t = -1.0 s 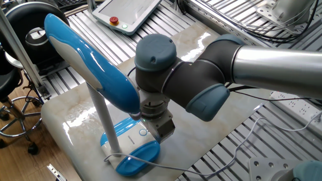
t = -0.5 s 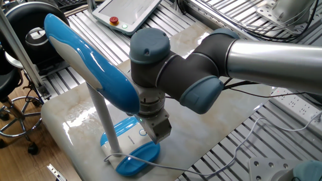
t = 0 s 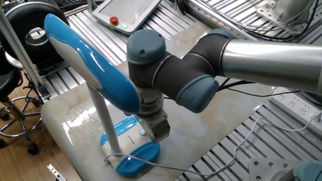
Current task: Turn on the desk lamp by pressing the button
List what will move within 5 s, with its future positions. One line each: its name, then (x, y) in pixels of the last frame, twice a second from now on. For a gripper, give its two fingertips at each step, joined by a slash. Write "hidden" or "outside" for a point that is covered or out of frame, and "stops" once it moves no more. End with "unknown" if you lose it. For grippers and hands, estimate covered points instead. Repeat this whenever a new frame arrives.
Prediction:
gripper: (148, 131)/(147, 130) (146, 133)/(145, 131) (145, 133)/(144, 131) (146, 132)/(145, 130) (145, 127)/(144, 125) (143, 127)/(142, 126) (143, 128)/(142, 127) (144, 129)/(143, 128) (145, 131)/(144, 129) stops

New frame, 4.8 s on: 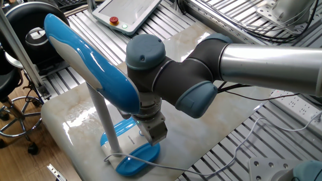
gripper: (145, 132)/(144, 130) (145, 132)/(144, 131) (151, 129)/(149, 127) (149, 126)/(148, 124) (146, 127)/(145, 126) (145, 129)/(143, 127) (144, 130)/(142, 128) (143, 131)/(142, 129) (143, 131)/(142, 129) (144, 129)/(143, 127) (145, 126)/(144, 124)

